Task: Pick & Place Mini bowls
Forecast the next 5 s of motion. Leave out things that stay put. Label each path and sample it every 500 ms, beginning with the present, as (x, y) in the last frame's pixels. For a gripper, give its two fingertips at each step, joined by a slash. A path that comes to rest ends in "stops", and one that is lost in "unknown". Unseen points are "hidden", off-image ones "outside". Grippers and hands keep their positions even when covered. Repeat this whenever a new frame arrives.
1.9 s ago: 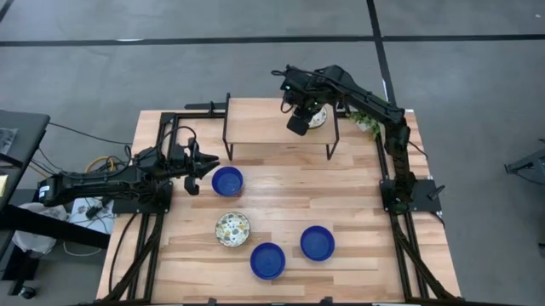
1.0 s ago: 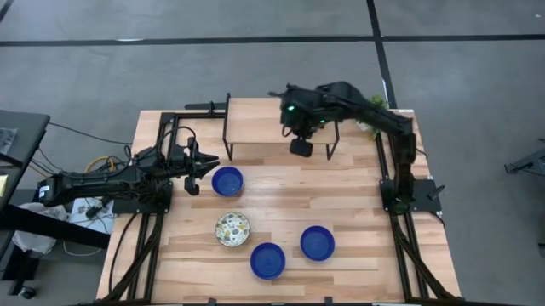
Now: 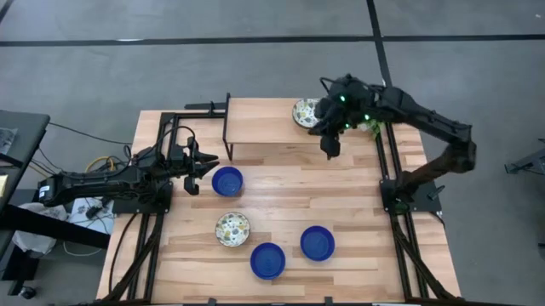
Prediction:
robot's left gripper: (219, 158)/(219, 162) (219, 158)/(219, 162) (219, 158)/(219, 162) (219, 158)/(219, 162) (219, 158)/(219, 162) (219, 157)/(218, 161) (224, 170)/(223, 173) (234, 197)/(234, 200) (235, 199)/(235, 201) (231, 209)/(231, 213) (221, 228)/(221, 233)
robot's right gripper: (308, 133)/(308, 133) (331, 141)/(331, 141) (350, 148)/(350, 148) (351, 154)/(351, 154) (349, 158)/(349, 158) stops

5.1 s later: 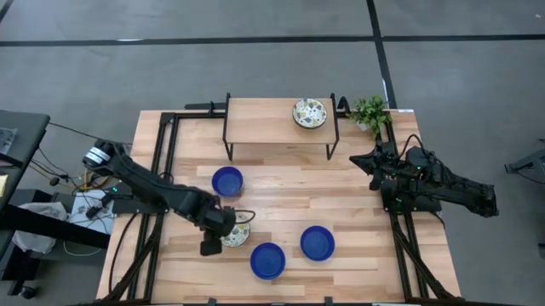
robot's left gripper: (221, 232)/(220, 236) (225, 237)/(224, 242) (226, 238)/(226, 242) (226, 238)/(226, 242) (226, 237)/(226, 244) (225, 235)/(225, 250) stops

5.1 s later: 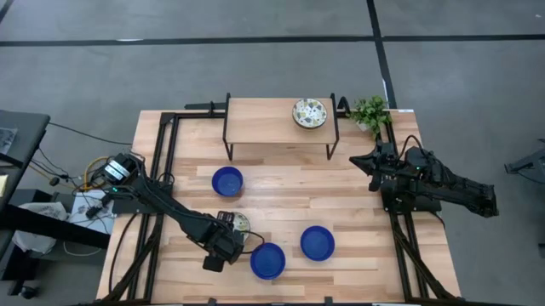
white patterned bowl: (232, 229) (232, 229) (232, 229) (232, 229) (233, 229) (238, 227) (252, 219) (266, 207) (272, 197) (269, 185) (266, 179)
robot's left gripper: (230, 238)/(226, 252) (233, 240)/(229, 254) (233, 241)/(229, 253) (233, 241)/(230, 251) (233, 244)/(231, 249) (233, 244)/(233, 245) (250, 237)/(250, 237) (263, 223)/(263, 223) (267, 214)/(267, 214) (264, 203)/(264, 204) (261, 193)/(261, 194)
robot's right gripper: (348, 159)/(348, 159) (348, 159)/(348, 159) (348, 159)/(348, 159) (348, 159)/(348, 159) (348, 159)/(348, 159) (348, 159)/(348, 159) (349, 158)/(349, 158) (349, 157)/(349, 157) (350, 155)/(350, 155) (321, 163)/(321, 163) (306, 169)/(307, 168)

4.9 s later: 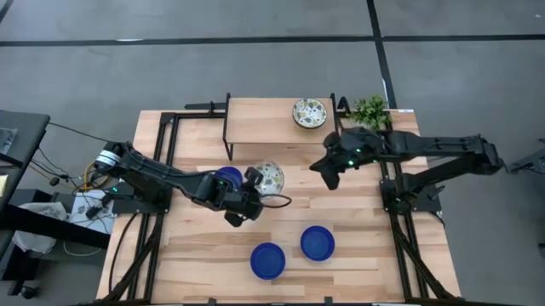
white patterned bowl: (266, 179) (266, 179) (266, 178) (266, 179) (266, 180) (267, 181) (268, 181) (271, 181) (273, 182) (282, 181) (288, 172)
robot's left gripper: (261, 194)/(261, 194) (261, 195)/(261, 195) (261, 193)/(261, 193) (261, 193)/(261, 194) (262, 195)/(262, 195) (264, 195)/(264, 195) (265, 196)/(265, 196) (267, 196)/(267, 196) (270, 196)/(269, 197) (273, 186)/(271, 193) (257, 181)/(257, 191)
robot's right gripper: (310, 169)/(310, 169) (293, 164)/(295, 159) (277, 164)/(281, 159) (276, 169)/(280, 163) (278, 168)/(282, 162) (277, 172)/(281, 166) (277, 168)/(279, 165) (279, 167)/(279, 167) (282, 168)/(282, 167) (291, 167)/(291, 167) (293, 165)/(293, 165)

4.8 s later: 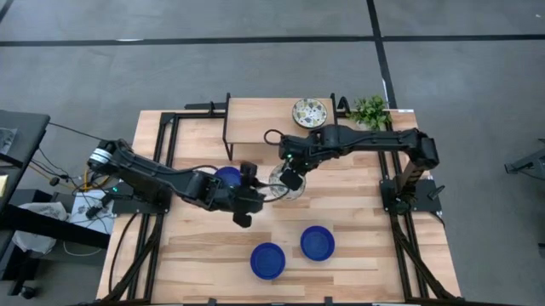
white patterned bowl: (287, 181) (289, 158) (291, 135) (301, 115) (309, 107) (310, 106) (309, 107) stops
robot's left gripper: (267, 185)/(266, 194) (240, 179)/(242, 189) (235, 182)/(235, 192) (233, 189)/(234, 199) stops
robot's right gripper: (294, 168)/(294, 168) (291, 150)/(291, 150) (299, 123)/(299, 123) (309, 104)/(309, 104) (320, 97)/(320, 97) (317, 100)/(317, 100) (316, 102)/(316, 102) (317, 100)/(317, 100) (319, 99)/(319, 99) (318, 99)/(320, 98) (320, 96)/(325, 94)

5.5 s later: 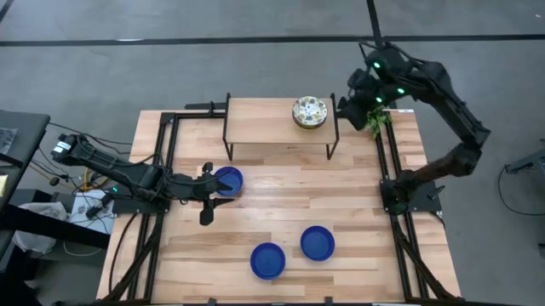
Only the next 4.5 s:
blue bowl: (317, 243) (317, 243) (317, 243) (317, 243) (317, 243) (317, 243) (317, 243) (316, 242) (320, 236) (308, 221)
robot's right gripper: (337, 113)/(339, 109) (358, 139)/(359, 133) (335, 182)/(335, 176) (320, 241)/(319, 235) (329, 266)/(327, 259) (331, 267)/(326, 261) (333, 261)/(329, 256) (332, 256)/(328, 250) (329, 252)/(329, 251) (318, 241)/(318, 241)

